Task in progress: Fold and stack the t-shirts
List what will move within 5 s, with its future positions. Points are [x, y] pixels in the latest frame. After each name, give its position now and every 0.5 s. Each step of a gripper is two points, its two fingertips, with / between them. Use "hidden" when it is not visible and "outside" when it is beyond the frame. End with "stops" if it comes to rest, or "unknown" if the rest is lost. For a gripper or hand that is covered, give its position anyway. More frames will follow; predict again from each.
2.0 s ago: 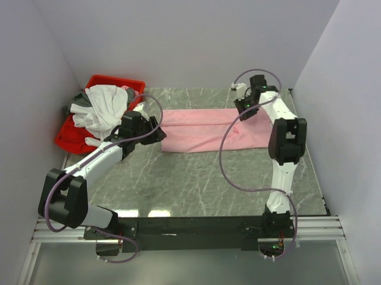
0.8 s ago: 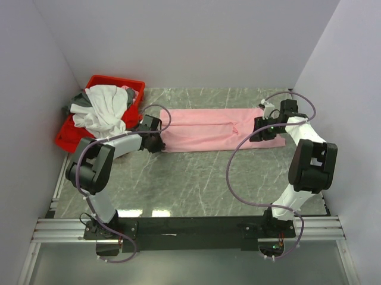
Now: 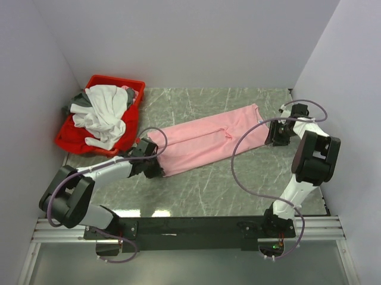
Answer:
pink t-shirt: [209, 140] [210, 142] [212, 143] [212, 143] [212, 143] [212, 143] [206, 142] [193, 140] [192, 142] [193, 144] [199, 152]
robot's left gripper: [163, 174]/[164, 173] [164, 179]/[164, 179] [172, 188]/[175, 187] [167, 164]/[178, 162] [197, 109]/[205, 112] [200, 121]/[206, 123] [204, 124]/[204, 124] [180, 125]/[180, 125] [137, 101]/[155, 98] [118, 133]/[136, 128] [144, 156]/[156, 153]
robot's right gripper: [265, 143]/[272, 145] [269, 137]/[273, 139] [274, 124]/[275, 125] [270, 124]/[280, 127] [244, 138]/[251, 132] [242, 140]/[248, 133] [242, 140]/[249, 133] [226, 154]/[230, 143] [198, 190]/[191, 175] [186, 189]/[186, 189] [214, 203]/[214, 203]

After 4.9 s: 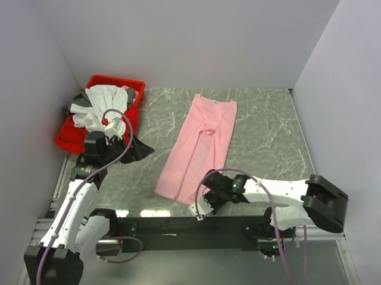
pink t-shirt: [199, 151] [202, 157] [202, 157] [201, 155] [199, 153] [195, 151] [194, 150] [194, 150] [194, 150] [193, 146] [193, 141]
robot's left gripper: [141, 152]/[153, 149] [163, 169]/[175, 166] [183, 126]/[193, 124] [191, 117]/[191, 117] [175, 116]/[175, 116] [164, 117]/[173, 113] [155, 120]/[171, 135] [174, 188]/[173, 205] [178, 193]/[177, 201] [176, 195]/[176, 196] [176, 196]/[176, 197]
robot's right gripper: [210, 201]/[210, 201] [237, 191]/[234, 178] [236, 138]/[245, 132] [233, 136]/[241, 133] [233, 137]/[241, 135] [233, 144]/[240, 138] [221, 180]/[219, 162] [225, 193]/[221, 175] [224, 197]/[218, 180] [223, 205]/[216, 190] [216, 198]/[216, 198]

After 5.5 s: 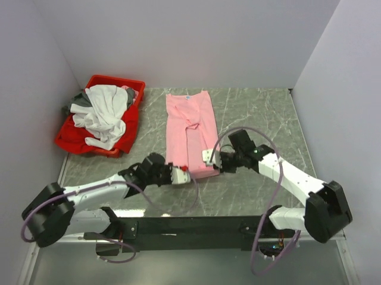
pink t-shirt: [192, 135] [192, 129] [192, 125] [192, 125] [192, 125] [192, 125] [192, 125] [191, 126] [189, 137] [189, 133] [188, 129]
robot's left gripper: [174, 173]/[174, 174] [176, 133]/[176, 133] [175, 122]/[175, 123] [163, 101]/[174, 115] [176, 139]/[178, 157] [174, 147]/[175, 161] [173, 148]/[174, 155] [173, 153]/[173, 153] [176, 169]/[176, 169] [176, 176]/[176, 176] [168, 128]/[168, 128]
robot's right gripper: [216, 169]/[216, 169] [213, 136]/[213, 136] [210, 123]/[210, 123] [208, 117]/[216, 108] [215, 157]/[214, 144] [213, 153]/[213, 140] [214, 155]/[214, 142] [213, 151]/[213, 151] [217, 160]/[217, 160] [221, 165]/[221, 165] [204, 119]/[204, 119]

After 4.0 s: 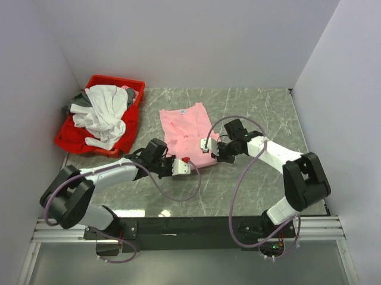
pink t-shirt: [189, 138] [188, 133] [188, 129] [188, 126] [190, 133] [192, 151] [193, 161] stops
robot's left gripper: [177, 171]/[177, 171] [175, 172]/[175, 172] [168, 127]/[168, 127] [169, 110]/[169, 110] [174, 130]/[174, 130] [178, 179]/[178, 179] [174, 179]/[175, 201] [181, 183]/[183, 204] [179, 186]/[181, 206] [183, 194]/[183, 194] [179, 197]/[179, 197]
robot's right gripper: [218, 161]/[218, 161] [220, 161]/[220, 161] [204, 119]/[204, 119] [205, 112]/[205, 112] [209, 123]/[209, 123] [224, 182]/[224, 182] [230, 186]/[228, 171] [231, 195]/[226, 180] [227, 189]/[223, 175] [225, 188]/[222, 176] [222, 187]/[222, 187]

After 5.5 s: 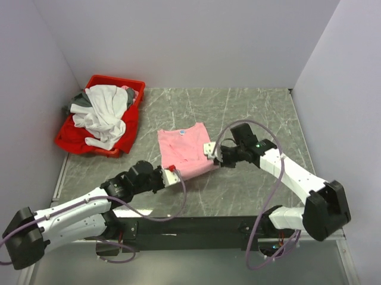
pink t-shirt: [186, 152] [187, 141] [185, 133] [184, 130] [184, 129] [183, 129] [183, 130] [213, 126] [260, 121] [274, 121] [276, 121]
robot's left gripper: [170, 177]/[170, 177] [167, 131]/[167, 131] [167, 119]/[167, 119] [164, 118]/[164, 119] [135, 86]/[155, 89] [126, 123]/[146, 125] [125, 134]/[144, 136] [127, 138]/[146, 139] [129, 139]/[147, 141] [129, 139]/[147, 141] [122, 131]/[142, 131]
robot's right gripper: [214, 163]/[214, 163] [202, 124]/[202, 124] [204, 118]/[204, 118] [201, 117]/[204, 114] [203, 106]/[214, 101] [199, 124]/[211, 125] [200, 130]/[204, 130] [223, 127]/[223, 127] [282, 124]/[282, 124] [292, 124]/[304, 122] [266, 117]/[280, 112]

